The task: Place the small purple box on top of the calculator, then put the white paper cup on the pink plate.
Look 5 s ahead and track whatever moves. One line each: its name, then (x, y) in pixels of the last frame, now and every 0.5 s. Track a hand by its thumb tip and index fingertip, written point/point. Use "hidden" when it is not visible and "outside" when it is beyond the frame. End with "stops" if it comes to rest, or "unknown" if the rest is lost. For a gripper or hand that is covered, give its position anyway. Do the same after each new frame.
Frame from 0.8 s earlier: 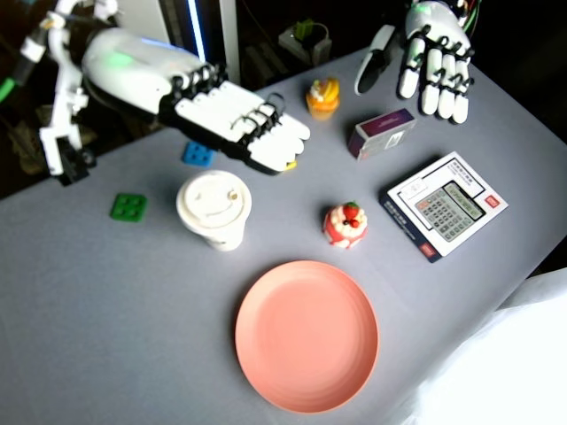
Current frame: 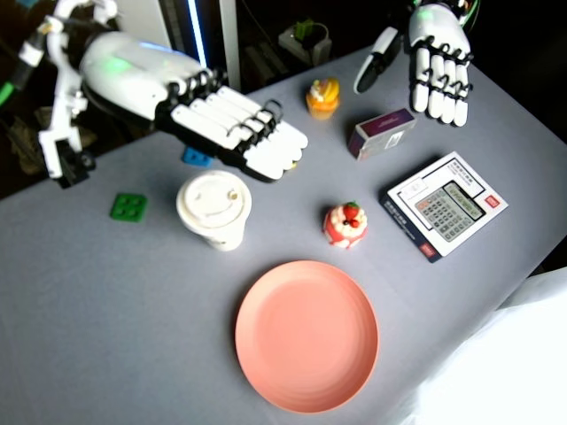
small purple box: (382, 134) (382, 134) (379, 133) (394, 121) (444, 130) (459, 167) (456, 189) stops
left robot hand: (227, 127)/(303, 142) (225, 130)/(301, 147) (224, 133)/(300, 150) (223, 133)/(299, 151) (223, 135)/(300, 152) (226, 138)/(302, 155) (226, 140)/(302, 157) (218, 142)/(289, 166) (225, 160)/(283, 203) (222, 158)/(282, 205) (215, 162)/(272, 213)
right robot hand: (359, 89)/(419, 108) (359, 110)/(399, 140) (365, 121)/(383, 158) (388, 107)/(400, 145) (430, 127)/(453, 156) (439, 168)/(466, 194) (427, 180)/(478, 216) (425, 150)/(517, 175) (421, 101)/(527, 80) (417, 97)/(520, 75) (419, 98)/(520, 78)

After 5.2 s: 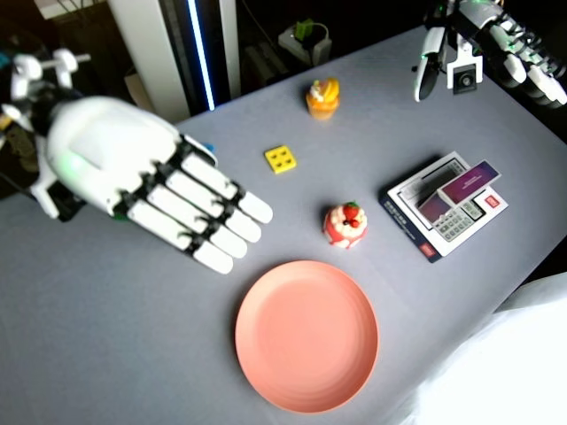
white paper cup: (214, 210) (215, 211) (215, 213) (225, 217) (240, 224) (272, 272) (295, 306) (295, 314) stops
left robot hand: (213, 164)/(268, 216) (214, 172)/(271, 221) (216, 180)/(273, 226) (224, 187)/(280, 235) (235, 194)/(289, 246) (268, 236)/(322, 307) (304, 270)/(342, 349) (307, 279)/(347, 365) (307, 268)/(372, 356) (304, 234)/(382, 312) (257, 176)/(379, 215)
right robot hand: (420, 98)/(520, 79) (422, 99)/(522, 81) (424, 99)/(524, 83) (425, 100)/(522, 87) (426, 103)/(517, 90) (423, 104)/(512, 93) (419, 103)/(511, 94) (418, 101)/(511, 91) (419, 100)/(512, 87) (422, 99)/(516, 86) (425, 91)/(520, 76)

